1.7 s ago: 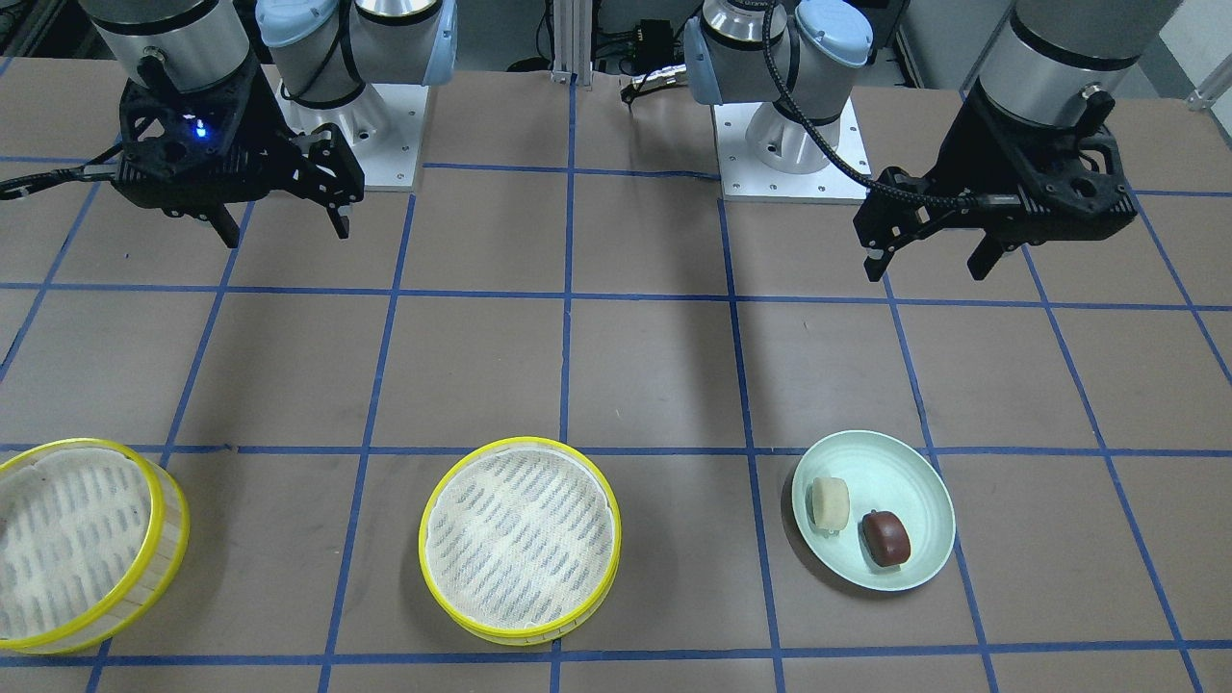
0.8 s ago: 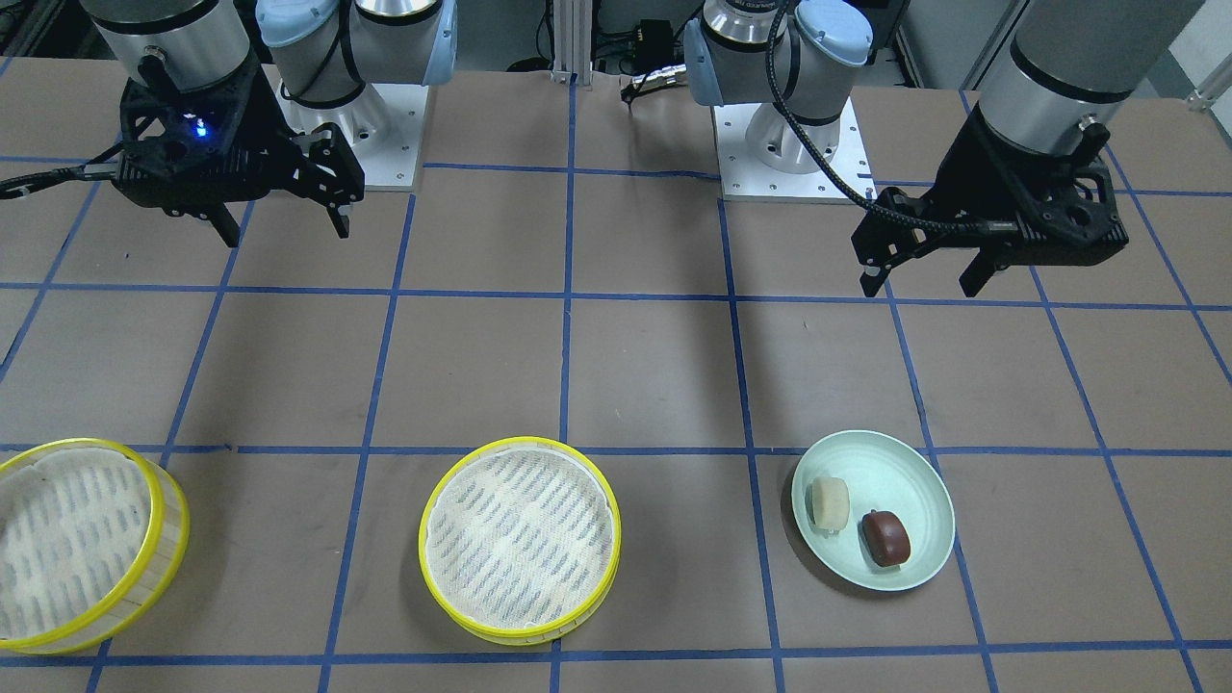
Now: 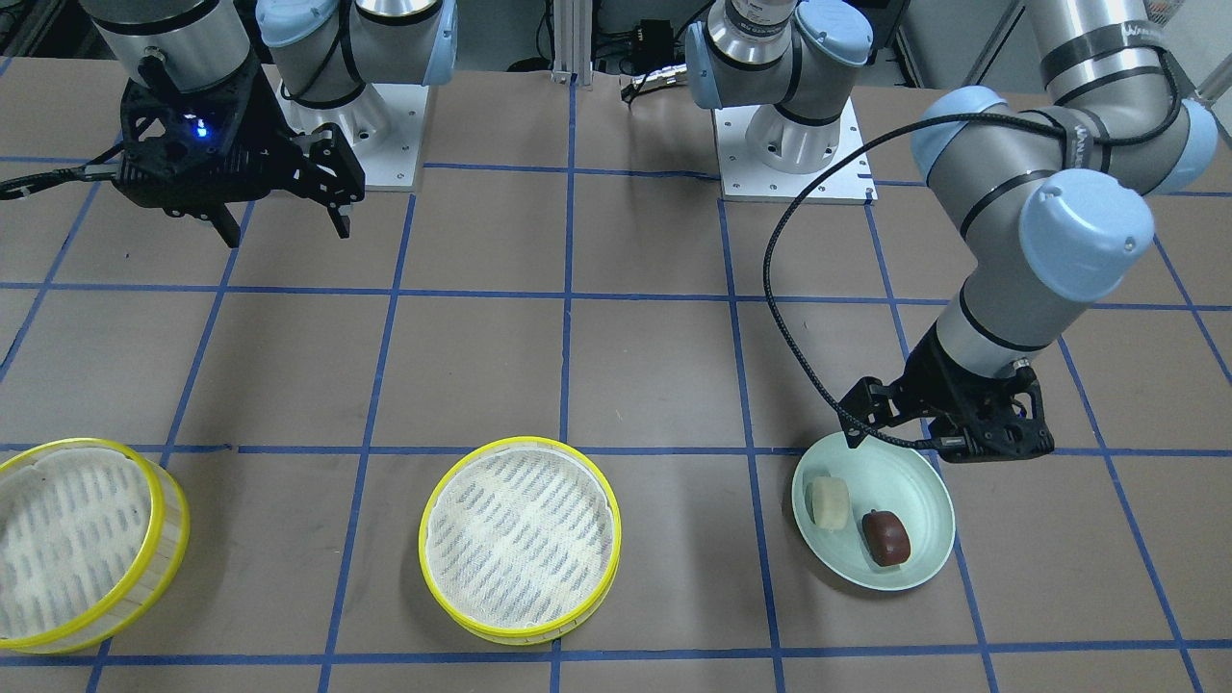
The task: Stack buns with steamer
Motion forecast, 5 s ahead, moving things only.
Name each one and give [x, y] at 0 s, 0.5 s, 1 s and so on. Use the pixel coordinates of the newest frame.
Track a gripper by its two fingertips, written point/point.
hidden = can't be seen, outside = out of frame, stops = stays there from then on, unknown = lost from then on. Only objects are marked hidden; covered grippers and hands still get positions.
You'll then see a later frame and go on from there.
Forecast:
white bun: [830, 504] [830, 504] [830, 505] [831, 507] [832, 510] [812, 522] [770, 542] [696, 531] [612, 511] [593, 513] [592, 522]
robot's left gripper: [928, 434]/[851, 439] [899, 478]/[828, 483] [874, 486]/[811, 491] [863, 489]/[808, 493] [849, 493]/[803, 496] [841, 509]/[833, 510] [755, 530]/[748, 532] [618, 526]/[612, 527] [584, 513]/[572, 515] [603, 505]/[553, 515] [613, 497]/[544, 513]
robot's right gripper: [343, 233]/[243, 242] [342, 233]/[243, 241] [338, 235]/[238, 243] [332, 255]/[231, 263] [301, 303]/[199, 308] [171, 374]/[67, 377] [10, 444]/outside outside [7, 506]/outside outside outside

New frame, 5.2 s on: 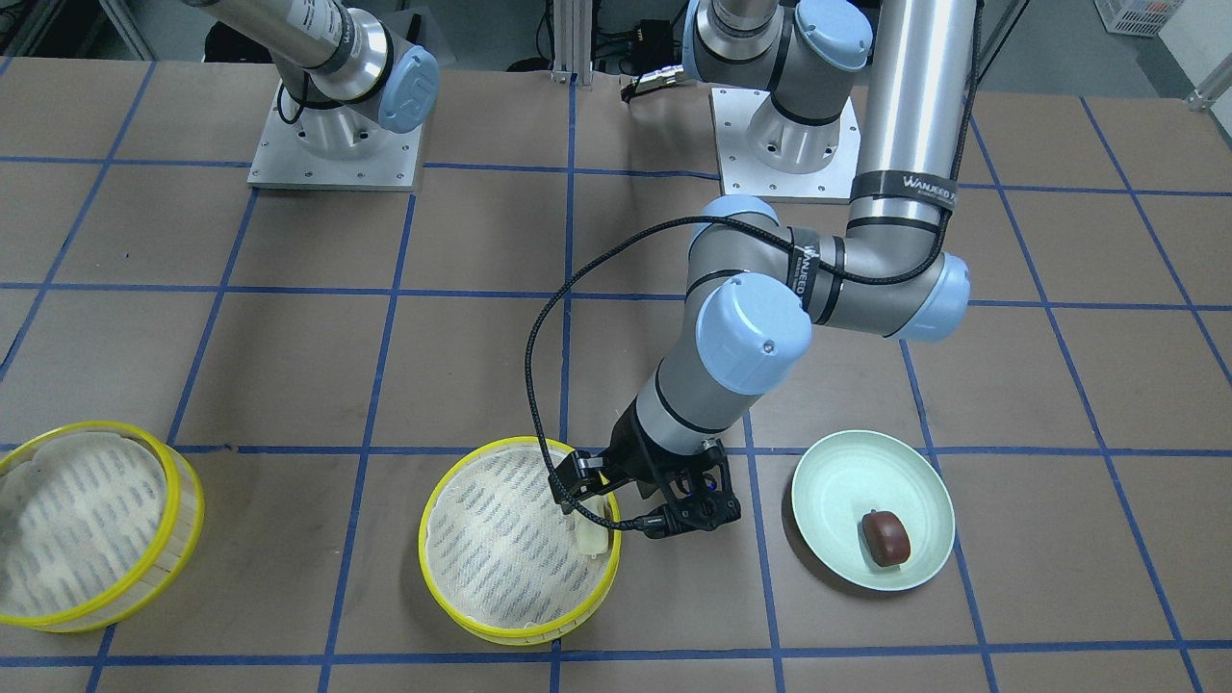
brown bun: [886, 537] [886, 537] [888, 539] [890, 540] [896, 542] [908, 534] [918, 524] [884, 504] [846, 484] [760, 472] [681, 468]
yellow-rimmed steamer tray: [89, 526] [103, 513] [236, 509] [369, 504] [474, 503] [496, 515] [516, 525] stops
robot's left gripper: [642, 492]/[570, 507] [827, 493]/[747, 504] [918, 503]/[842, 506] [935, 520]/[865, 521] [905, 539]/[864, 542] [906, 556]/[897, 558] [918, 522]/[909, 525] [899, 490]/[892, 493] [810, 480]/[804, 484] [735, 470]/[730, 475] [687, 466]/[682, 471]
robot's right gripper: outside outside [56, 493]/[48, 492] [231, 477]/[223, 476] [392, 469]/[385, 467] [425, 487]/[418, 485] [428, 490]/[420, 488] [427, 489]/[420, 487] [428, 485]/[421, 483] [429, 484]/[418, 480] [428, 469]/[363, 453]

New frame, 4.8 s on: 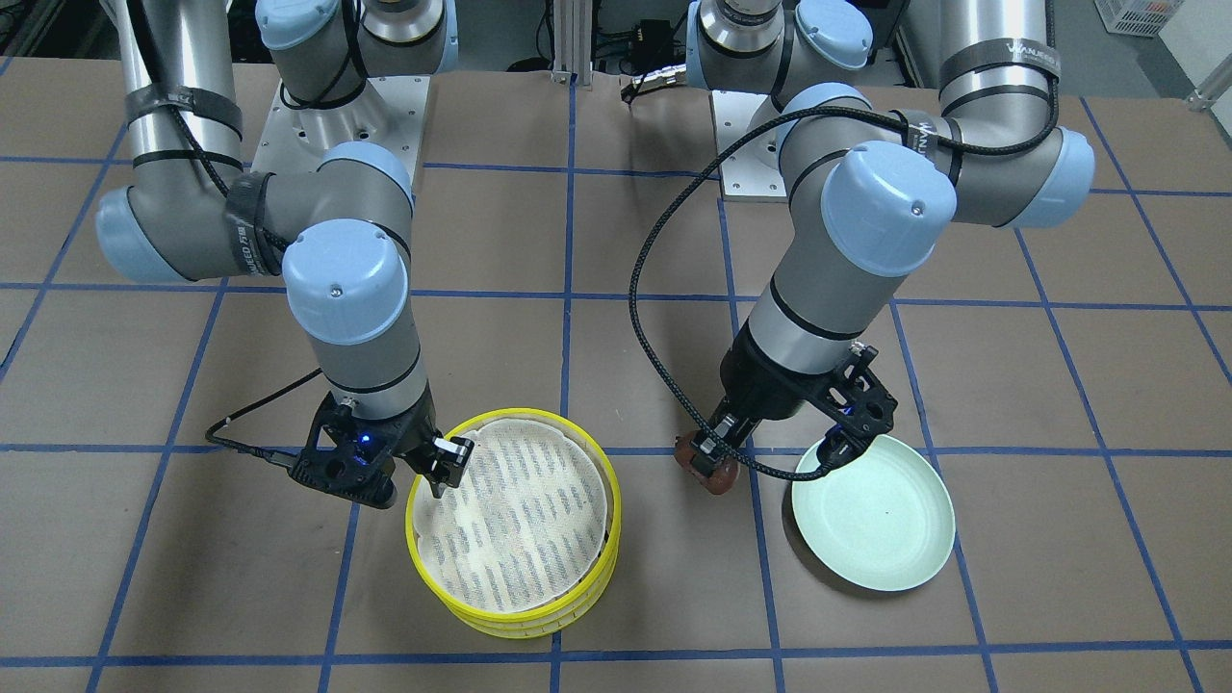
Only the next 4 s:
brown bun: [706, 464] [638, 474] [606, 480] [579, 485] [573, 489] stops
robot's left gripper: [705, 465]/[700, 470] [640, 472]/[634, 476] [578, 473]/[563, 482] [596, 460]/[536, 495] [636, 462]/[565, 489] [802, 448]/[717, 454] [937, 356]/[843, 361] [959, 297]/[864, 300] [942, 290]/[850, 291]
robot's right gripper: [436, 484]/[394, 472] [377, 391]/[285, 376] [337, 240]/[231, 238] [342, 237]/[236, 237] [345, 260]/[239, 260] [345, 261]/[239, 262] [343, 260]/[238, 260] [350, 254]/[246, 255] [347, 261]/[240, 264]

